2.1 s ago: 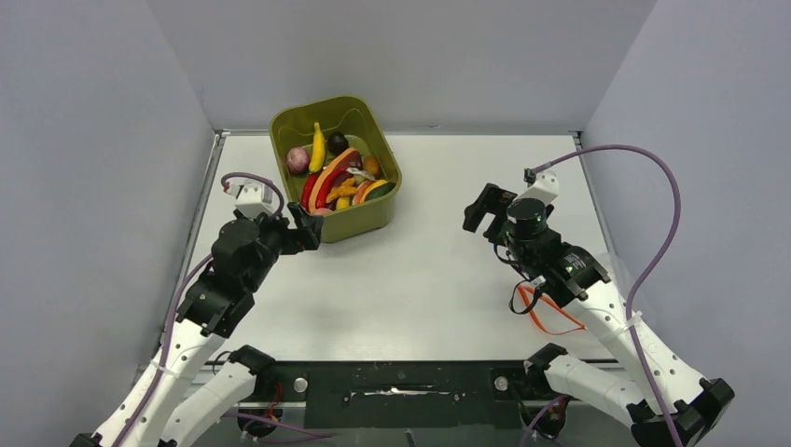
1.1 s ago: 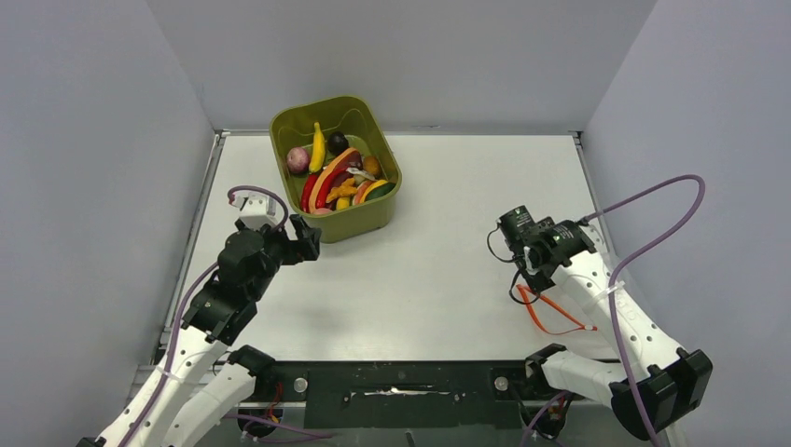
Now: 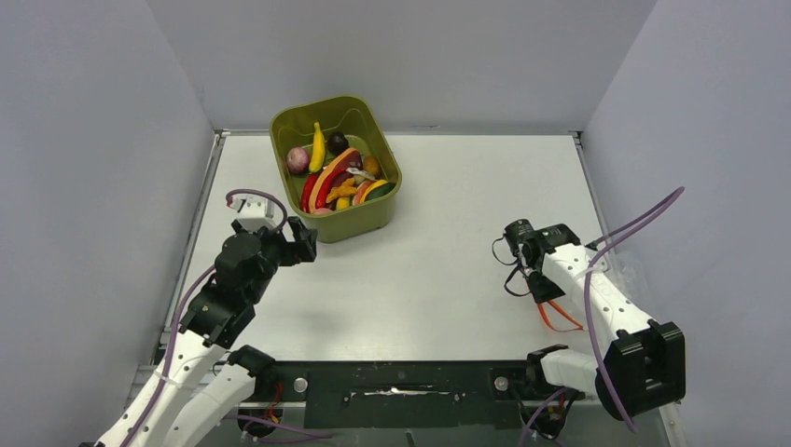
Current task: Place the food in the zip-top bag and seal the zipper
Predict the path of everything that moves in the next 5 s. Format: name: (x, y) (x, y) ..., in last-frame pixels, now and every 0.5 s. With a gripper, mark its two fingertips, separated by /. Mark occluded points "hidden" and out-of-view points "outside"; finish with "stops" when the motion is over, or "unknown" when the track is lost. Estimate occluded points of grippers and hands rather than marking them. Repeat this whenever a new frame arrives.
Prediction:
clear zip-top bag with orange zipper: (593, 290) (592, 287) (588, 286) (587, 288) (588, 289) (592, 292) (598, 296) (598, 292) (567, 260) (511, 229) (442, 238)
robot's left gripper: (281, 230)/(315, 229) (281, 231)/(314, 230) (285, 226)/(315, 226) (304, 222)/(329, 226) (306, 225)/(331, 231) (305, 231)/(330, 236) (304, 232)/(331, 238) (308, 235)/(332, 242) (311, 234)/(333, 241) (334, 226)/(351, 239) (358, 230)/(372, 245)
robot's right gripper: (542, 283)/(547, 297) (547, 286)/(548, 288) (536, 249)/(537, 250) (507, 223)/(508, 224) (532, 252)/(544, 290) (548, 263)/(555, 302) (549, 278)/(552, 295) (556, 280)/(557, 282) (551, 248)/(552, 250) (498, 228)/(499, 229) (428, 235)/(430, 236)

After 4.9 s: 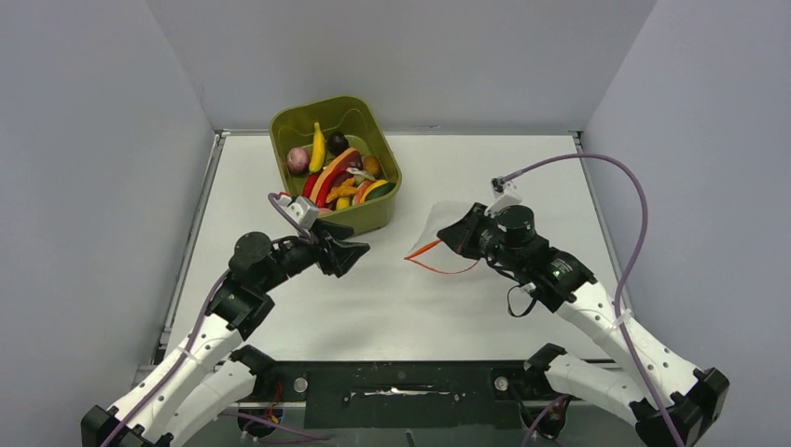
clear zip-top bag with orange zipper: (450, 237) (412, 240) (405, 242) (403, 241) (409, 242) (417, 248) (426, 248) (445, 242) (441, 250) (437, 235) (441, 214)
robot's left gripper: (354, 229)/(368, 244) (371, 239)/(384, 255) (381, 248)/(387, 255) (389, 248)/(391, 249) (401, 246)/(402, 247) (411, 250)/(412, 251) (407, 257)/(408, 258) (413, 219)/(427, 236) (423, 215)/(438, 233) (424, 218)/(425, 219) (421, 209)/(422, 209)
robot's right gripper: (440, 233)/(442, 234) (400, 233)/(401, 233) (391, 234)/(393, 234) (397, 233)/(409, 234) (455, 236)/(469, 245) (451, 239)/(467, 249) (465, 251)/(466, 252) (474, 232)/(475, 233) (465, 241)/(466, 241) (464, 241)/(480, 243) (455, 234)/(471, 239)

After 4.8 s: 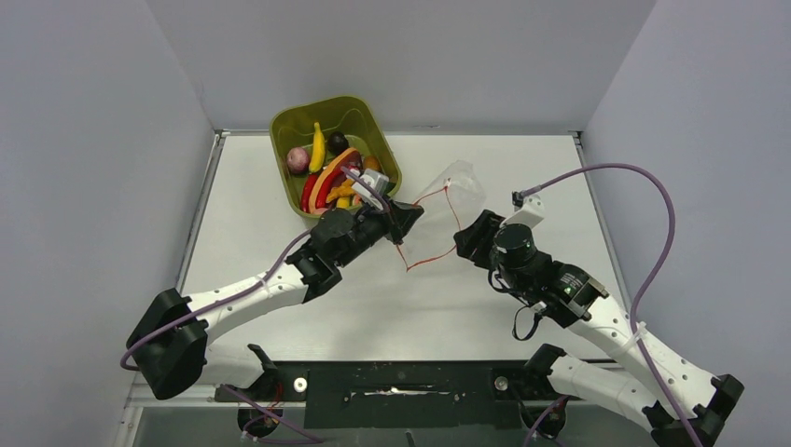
clear zip-top bag with orange zipper: (442, 215) (439, 211) (462, 235) (481, 253) (472, 254) (469, 254) (470, 253) (473, 253) (477, 253) (479, 254) (473, 258)
robot's left gripper: (421, 207)/(423, 208) (419, 208)/(420, 209) (411, 210)/(424, 216) (381, 189)/(403, 195) (322, 170)/(345, 171) (307, 153)/(323, 155) (294, 147)/(314, 150) (290, 154)/(313, 158) (289, 153)/(311, 157) (294, 155)/(311, 158) (300, 147)/(317, 150)
robot's right gripper: (457, 236)/(475, 241) (474, 235)/(476, 236) (487, 236)/(489, 236) (503, 237)/(505, 237) (493, 238)/(495, 239) (491, 237)/(493, 237) (491, 237)/(493, 237) (493, 236)/(495, 236) stops

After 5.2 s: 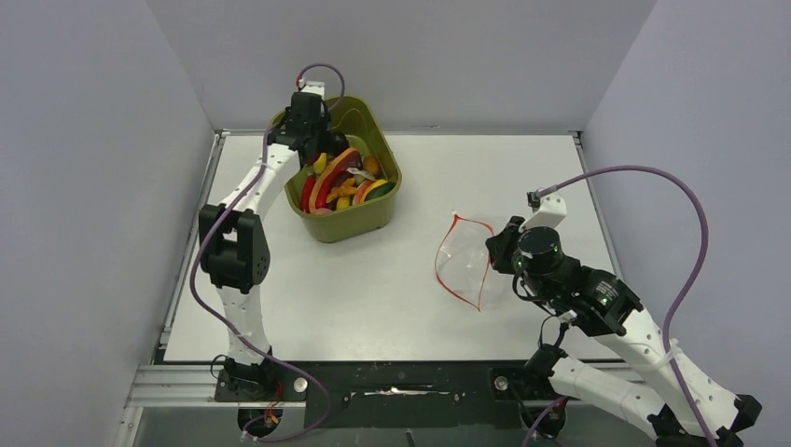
clear zip-top bag with orange zipper: (468, 259) (456, 259) (445, 257) (437, 254) (426, 252) (419, 253) (419, 256) (420, 255) (416, 250) (419, 248) (438, 253)
purple onion: hidden (322, 169) (347, 197) (374, 218) (391, 223) (401, 233) (400, 238) (403, 245) (415, 257) (433, 271) (458, 284)
robot's left gripper: (301, 141)/(319, 142) (311, 156)/(329, 156) (337, 186)/(352, 186) (365, 204)/(375, 205) (385, 212)/(390, 215) (398, 223)/(403, 226) (393, 233)/(403, 235) (390, 229)/(404, 231) (374, 222)/(394, 229) (390, 227)/(393, 228) (412, 222)/(414, 223)
robot's right gripper: (489, 241)/(491, 241) (471, 240)/(473, 241) (461, 238)/(463, 238) (455, 235)/(457, 235) (442, 231)/(444, 231) (436, 232)/(437, 232) (424, 233)/(426, 233) (424, 231)/(426, 231) (433, 225)/(435, 225) (440, 229)/(442, 229) (450, 228)/(452, 228)

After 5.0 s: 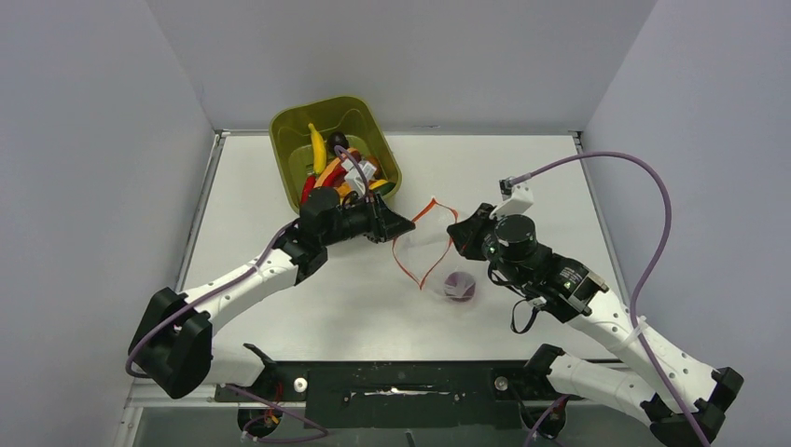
purple onion: (460, 285) (456, 278) (452, 273) (451, 272) (447, 268) (447, 268) (447, 268) (447, 269) (447, 270) (446, 272) (439, 280)
yellow banana: (319, 148) (319, 148) (319, 148) (319, 148) (319, 148) (319, 148) (319, 148) (318, 148) (317, 137) (315, 122) (321, 137)
robot's left gripper: (412, 223)/(414, 224) (384, 193)/(405, 199) (334, 165)/(352, 166) (305, 150)/(321, 148) (303, 133)/(316, 132) (305, 142)/(318, 140) (310, 148)/(322, 146) (310, 150)/(321, 149) (306, 141)/(317, 139) (307, 119)/(318, 117) (316, 129)/(326, 127)
robot's right gripper: (450, 228)/(452, 228) (450, 231)/(452, 232) (451, 232)/(453, 232) (453, 230)/(455, 230) (449, 227)/(450, 227) (450, 229)/(452, 229) (455, 229)/(457, 229) (455, 229)/(457, 230) (456, 233)/(457, 233) (450, 235)/(451, 235) (439, 239)/(440, 239)

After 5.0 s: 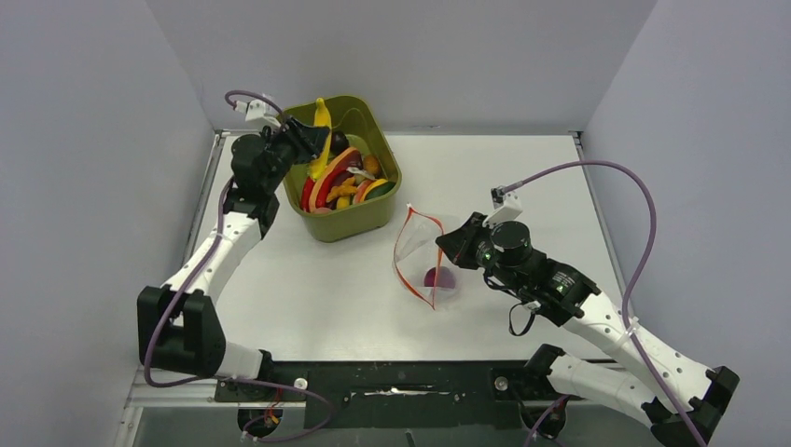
clear zip-top bag with orange zipper: (428, 258) (419, 262) (406, 260) (400, 255) (410, 253) (412, 251) (412, 249) (418, 248) (416, 246) (414, 243) (429, 245)
purple onion: (439, 280) (437, 280) (418, 279) (407, 277) (432, 276) (435, 273) (435, 270) (449, 267) (443, 268) (434, 271) (450, 280)
yellow banana: (321, 138) (349, 171) (379, 200) (387, 216) (387, 227) (386, 236) (390, 234) (398, 246) (407, 255) (418, 262) (435, 265)
robot's left gripper: (317, 129)/(327, 128) (350, 154)/(358, 156) (384, 183)/(390, 189) (386, 194)/(393, 198) (388, 206)/(395, 208) (385, 216)/(392, 217) (386, 213)/(393, 213) (389, 220)/(402, 225) (379, 218)/(401, 225) (364, 211)/(394, 217) (316, 175)/(351, 176)
robot's right gripper: (438, 240)/(440, 240) (424, 242)/(426, 242) (414, 236)/(416, 236) (418, 227)/(419, 227) (417, 224)/(419, 224) (415, 221)/(416, 221) (410, 221)/(412, 221) (407, 222)/(408, 222) (412, 218)/(413, 219) (431, 220)/(432, 220) (450, 222)/(452, 222)

